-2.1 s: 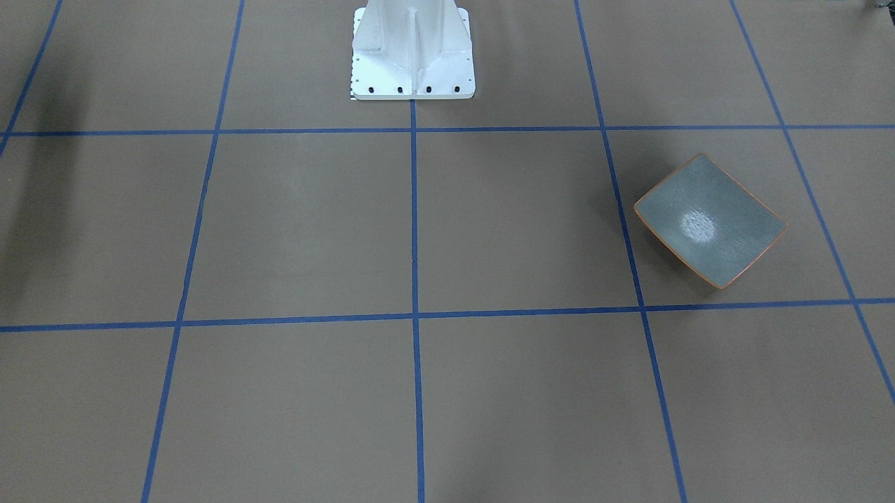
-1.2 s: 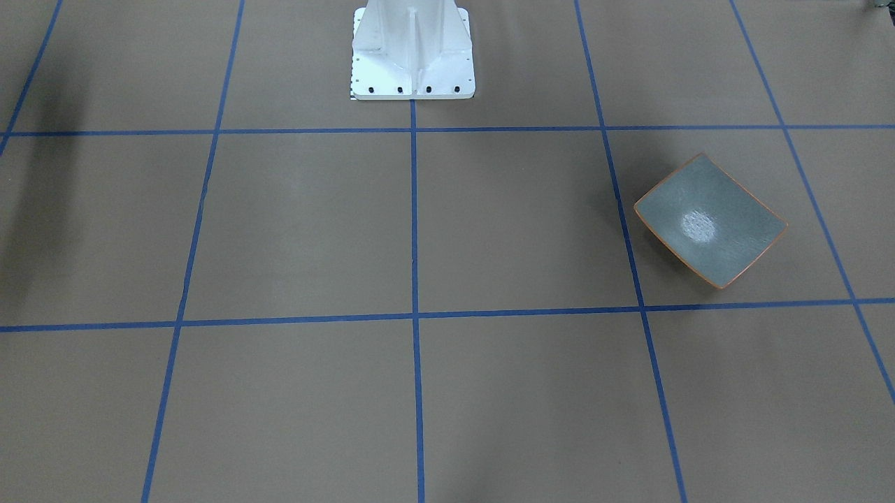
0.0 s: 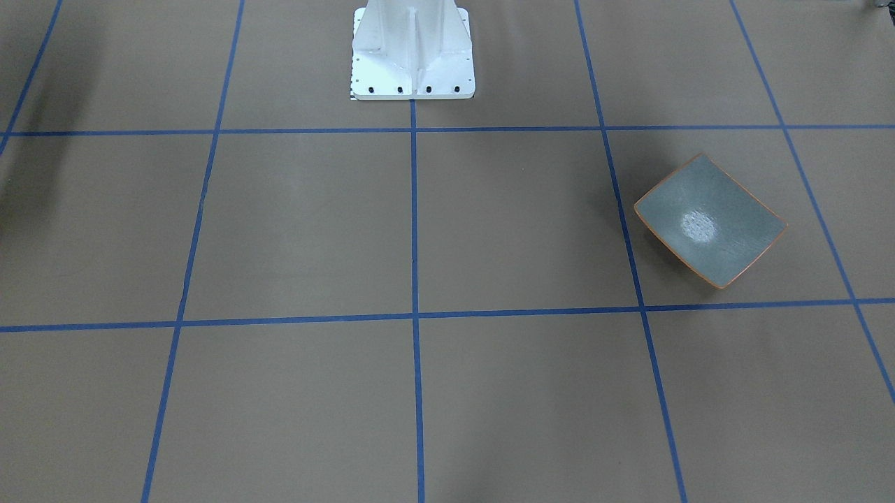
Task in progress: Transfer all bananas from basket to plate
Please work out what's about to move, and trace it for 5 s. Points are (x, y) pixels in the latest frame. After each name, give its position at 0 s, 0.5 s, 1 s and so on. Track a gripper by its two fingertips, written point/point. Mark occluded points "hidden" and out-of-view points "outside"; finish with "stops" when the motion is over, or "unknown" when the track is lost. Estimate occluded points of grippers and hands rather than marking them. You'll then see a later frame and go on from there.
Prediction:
curved yellow banana: hidden hidden hidden hidden hidden hidden hidden hidden hidden (4, 235) (115, 242)
robot's left gripper: outside outside outside outside outside outside outside outside outside outside/(860, 208) (766, 233)/(718, 224)
robot's right gripper: outside outside outside outside outside outside outside outside outside outside (137, 219)/(119, 224)

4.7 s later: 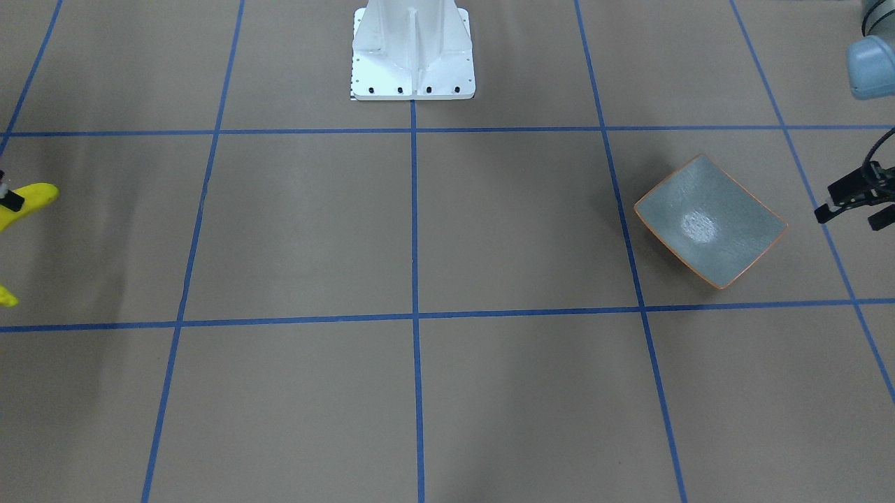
curved yellow banana: (4, 235) (185, 247) (270, 226) (343, 201) (388, 186) (394, 185) (397, 185) (397, 186) (461, 201) (540, 220) (619, 238)
robot's left gripper: (868, 225)/(817, 218) (698, 230)/(649, 220) (593, 235)/(544, 224) (503, 232)/(454, 221) (444, 228)/(400, 210) (429, 210)/(380, 195) (416, 199)/(368, 186) (398, 195)/(377, 191) (405, 197)/(384, 194) (486, 222)/(469, 222) (628, 254)/(613, 256)
robot's right gripper: (28, 206)/(10, 212) (210, 218)/(192, 223) (341, 183)/(323, 189) (399, 157)/(380, 164) (405, 150)/(387, 158) (410, 148)/(392, 156) (414, 146)/(396, 155) (415, 147)/(396, 156) (406, 132)/(366, 156) (353, 135)/(314, 158) (333, 148)/(295, 168)

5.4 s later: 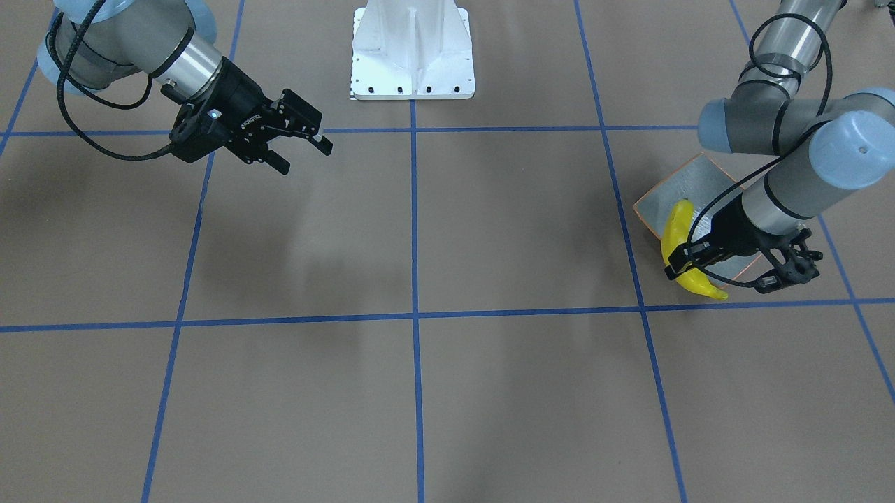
curved yellow banana: (681, 253) (697, 238) (713, 224) (717, 217) (711, 217) (705, 217) stops
robot's left gripper: (685, 269)/(667, 274) (740, 246)/(717, 250) (733, 238)/(710, 242) (720, 235)/(698, 239) (720, 238)/(698, 242) (722, 240)/(693, 245) (733, 238)/(682, 247) (708, 224)/(656, 228) (700, 219)/(649, 224) (698, 217)/(647, 223) (688, 217)/(639, 224)
robot's right gripper: (329, 152)/(291, 170) (327, 159)/(288, 176) (322, 165)/(283, 180) (321, 165)/(282, 180) (321, 164)/(282, 180) (319, 165)/(281, 180) (292, 168)/(254, 181) (159, 181)/(120, 191) (32, 181)/outside outside outside

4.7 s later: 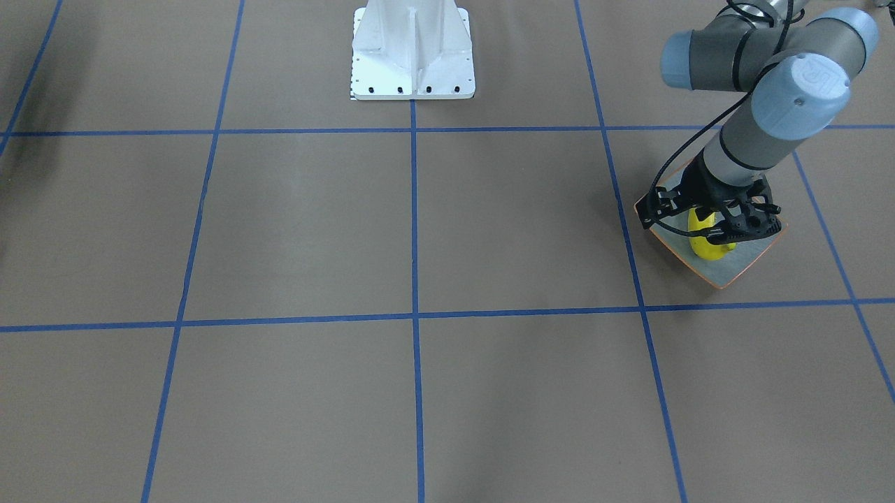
robot's left gripper: (695, 217)/(645, 223) (687, 217)/(638, 224) (682, 217)/(633, 224) (679, 216)/(631, 223) (678, 216)/(630, 222) (678, 215)/(630, 222) (675, 215)/(627, 223) (671, 215)/(623, 223) (664, 217)/(617, 223) (634, 222)/(587, 223) (550, 205)/(503, 196)
robot's right gripper: outside outside outside outside outside outside outside outside outside (3, 244)/outside (242, 235)/(221, 241)

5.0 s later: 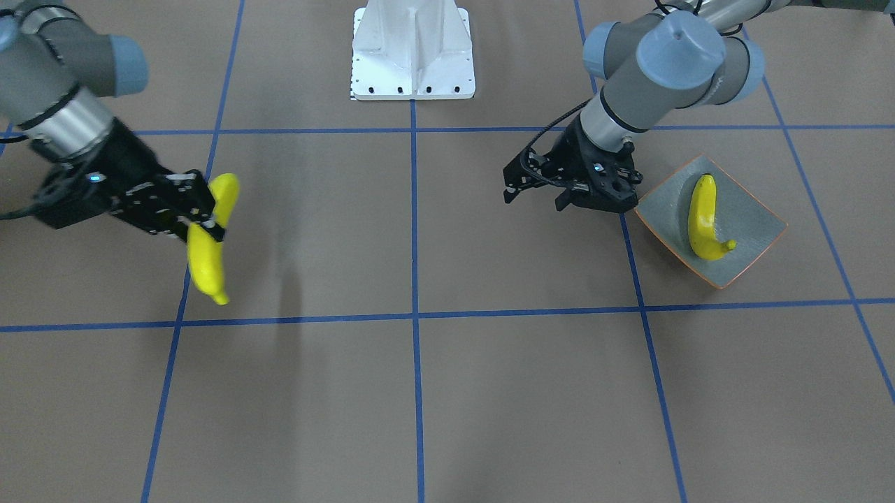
long yellow banana: (210, 239) (325, 206) (378, 185) (391, 173) (397, 167) (399, 166) (420, 174) (466, 191) (511, 208) (632, 242) (727, 265)
robot's left gripper: (554, 206)/(507, 198) (496, 186)/(451, 161) (452, 167)/(413, 130) (433, 157)/(397, 116) (425, 151)/(390, 110) (419, 147)/(386, 110) (404, 136)/(389, 120) (409, 138)/(393, 124) (497, 178)/(482, 169) (629, 219)/(613, 212) (714, 243)/(695, 235)
robot's right gripper: (228, 237)/(207, 243) (369, 197)/(349, 203) (391, 182)/(372, 190) (403, 166)/(384, 174) (408, 159)/(389, 168) (409, 158)/(390, 168) (409, 158)/(389, 168) (405, 152)/(363, 175) (359, 168)/(317, 188) (314, 190)/(273, 205) (244, 197)/(198, 215)

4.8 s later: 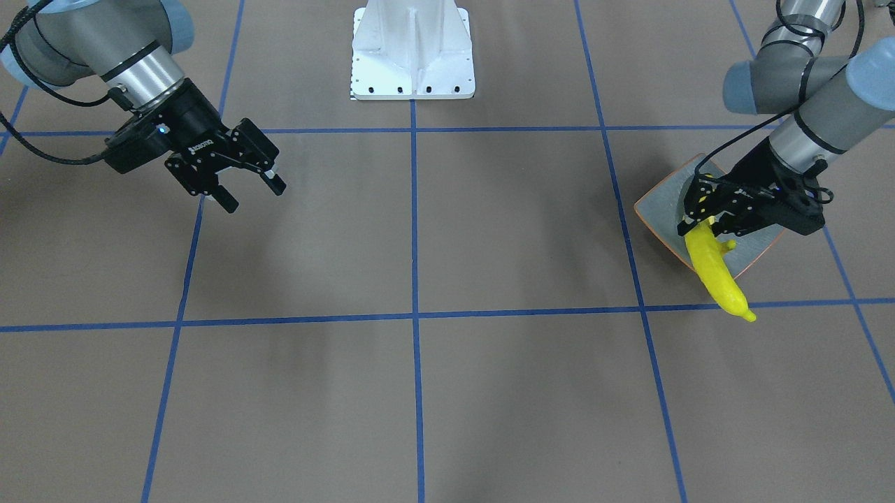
long yellow banana: (713, 265) (754, 264) (795, 263) (801, 255) (774, 239) (753, 227) (748, 225) (741, 223) (730, 217) (723, 214) (723, 214)
robot's left gripper: (697, 240)/(678, 232) (741, 243)/(721, 236) (778, 246)/(756, 239) (816, 222)/(790, 218) (779, 199)/(756, 195) (767, 192)/(745, 187) (768, 191)/(746, 186) (758, 189)/(737, 184) (764, 190)/(730, 182) (764, 193)/(713, 180) (719, 193)/(668, 180)
robot's right gripper: (278, 194)/(235, 210) (185, 203)/(135, 222) (139, 205)/(85, 225) (124, 204)/(69, 224) (123, 200)/(68, 220) (122, 196)/(67, 216) (123, 196)/(68, 215) (123, 195)/(69, 215) (123, 196)/(68, 215) (119, 199)/(65, 216) (96, 206)/(44, 218)

